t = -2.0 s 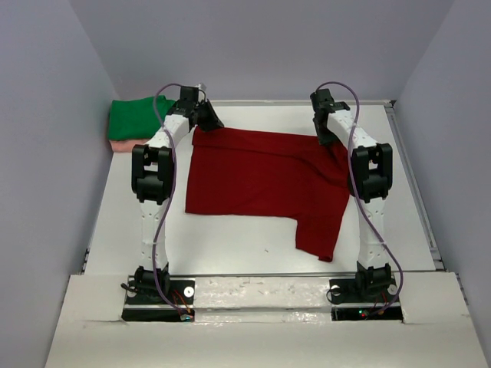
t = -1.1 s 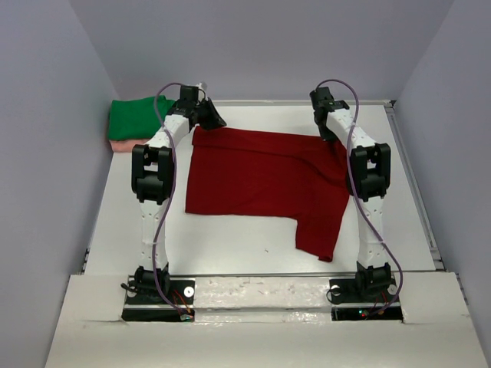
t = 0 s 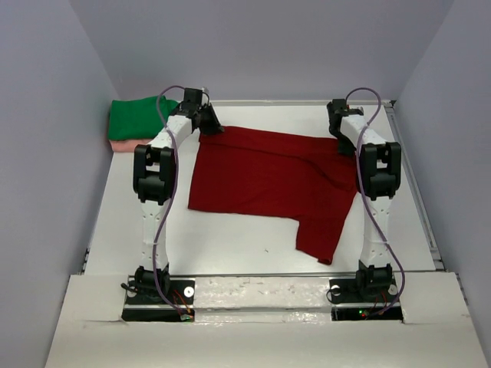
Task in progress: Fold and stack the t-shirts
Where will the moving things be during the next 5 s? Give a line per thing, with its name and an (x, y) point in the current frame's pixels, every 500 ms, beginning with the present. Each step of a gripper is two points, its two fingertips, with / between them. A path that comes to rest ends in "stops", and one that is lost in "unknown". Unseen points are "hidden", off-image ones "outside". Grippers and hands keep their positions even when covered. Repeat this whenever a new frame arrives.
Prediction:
robot's left gripper: (224, 131)/(224, 131) (230, 127)/(230, 127) (223, 129)/(223, 129) (221, 132)/(221, 132) (222, 134)/(222, 134) (221, 139)/(221, 139) (221, 136)/(221, 136) (219, 138)/(219, 138) (219, 139)/(219, 139) (216, 141)/(216, 141) (217, 143)/(217, 143)
robot's right gripper: (354, 155)/(370, 153) (356, 132)/(372, 132) (335, 150)/(335, 150) (330, 161)/(330, 161) (318, 168)/(323, 167) (328, 173)/(328, 173) (339, 167)/(339, 167) (337, 164)/(337, 164) (344, 166)/(344, 166) (338, 166)/(345, 167) (339, 182)/(344, 184)

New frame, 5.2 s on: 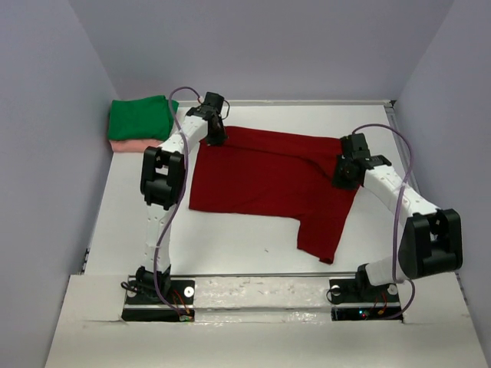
dark red t-shirt: (279, 180) (279, 180) (279, 180) (278, 170) (275, 157) (275, 152) stops
robot's left gripper: (222, 146)/(222, 146) (224, 165)/(224, 165) (237, 183)/(237, 183) (243, 176)/(243, 176) (244, 158)/(244, 158) (235, 153)/(235, 153) (234, 133)/(234, 133) (257, 151)/(260, 152) (277, 177)/(278, 177) (274, 185)/(285, 186) (280, 183)/(286, 183)
robot's right gripper: (333, 185)/(337, 186) (330, 195)/(330, 195) (323, 200)/(323, 200) (315, 190)/(315, 190) (309, 162)/(309, 162) (314, 151)/(314, 151) (321, 135)/(326, 135) (307, 180)/(318, 180) (309, 189)/(320, 189) (309, 197)/(320, 198) (309, 196)/(319, 197)

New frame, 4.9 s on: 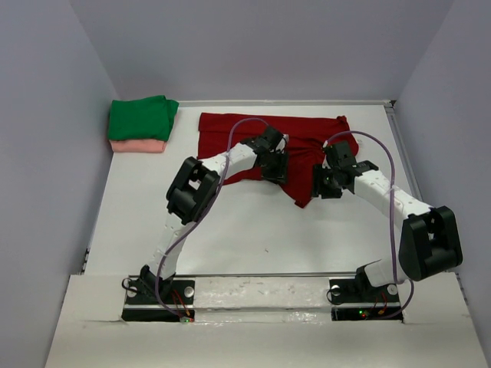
robot's left gripper: (278, 183)/(287, 184) (280, 182)/(280, 182) (292, 141)/(292, 141) (295, 141)/(295, 141) (285, 154)/(285, 154) (273, 150)/(273, 150) (264, 145)/(264, 145) (264, 146)/(264, 146) (263, 149)/(263, 149) stops
robot's right gripper: (309, 196)/(319, 197) (310, 199)/(321, 200) (306, 207)/(316, 209) (305, 201)/(314, 201) (300, 187)/(309, 187) (294, 188)/(302, 187) (269, 188)/(278, 186) (263, 183)/(272, 181) (263, 184)/(271, 181) (266, 183)/(270, 182) (267, 187)/(275, 185)

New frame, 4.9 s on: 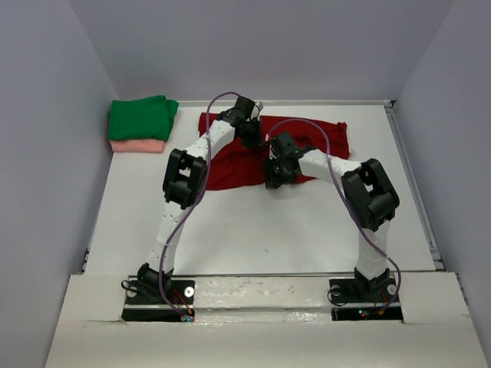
robot's left gripper: (264, 150)/(264, 150) (264, 152)/(264, 152) (262, 153)/(262, 153) (259, 154)/(259, 154) (249, 154)/(268, 151) (209, 164)/(231, 157) (210, 174)/(226, 167) (194, 188)/(210, 179) (195, 185)/(209, 177) (198, 185)/(211, 178) (203, 184)/(210, 180)
robot's right gripper: (266, 187)/(275, 185) (271, 186)/(275, 185) (275, 185)/(275, 185) (284, 175)/(284, 175) (288, 171)/(288, 171) (289, 171)/(289, 171) (291, 172)/(291, 172) stops

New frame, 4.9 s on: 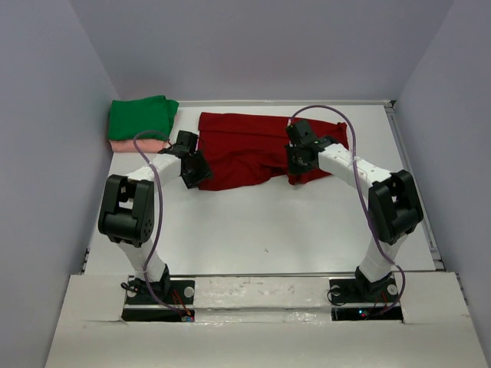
dark red t-shirt: (270, 149) (271, 149) (276, 148) (279, 148) (281, 148) (304, 141) (294, 131) (288, 119) (281, 130) (286, 126) (294, 145)
robot's left gripper: (201, 185)/(211, 179) (207, 182)/(207, 182) (205, 174)/(205, 174) (181, 126)/(181, 126) (147, 110)/(147, 110) (120, 74)/(120, 74) (184, 78)/(184, 78) (147, 76)/(147, 76) (157, 82)/(157, 82) (130, 59)/(130, 59) (120, 60)/(120, 60)
robot's right gripper: (293, 172)/(293, 172) (293, 172)/(293, 172) (300, 168)/(300, 168) (387, 115)/(387, 115) (471, 69)/(471, 69) outside (418, 42)/(418, 42) outside (464, 39)/(464, 39) outside outside

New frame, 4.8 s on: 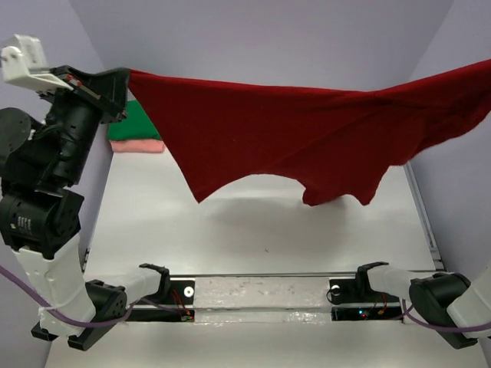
dark red t-shirt: (302, 127) (282, 174) (291, 202) (292, 194) (274, 178) (279, 156) (313, 125) (321, 130) (306, 158) (291, 186) (282, 155)
robot's left gripper: (124, 66)/(124, 66) (113, 80)/(113, 80) (109, 92)/(109, 92) (193, 104)/(193, 104) (193, 109)/(193, 109) (199, 111)/(199, 111) (215, 71)/(215, 71) (98, 107)/(98, 107) (186, 91)/(186, 91) (198, 125)/(198, 125) (200, 87)/(200, 87)
robot's right gripper: outside outside outside (360, 42)/(360, 42) (339, 84)/(339, 84) (342, 86)/(342, 86) (435, 44)/(435, 44) outside (445, 25)/(445, 25) (337, 78)/(337, 78) (340, 64)/(340, 64)

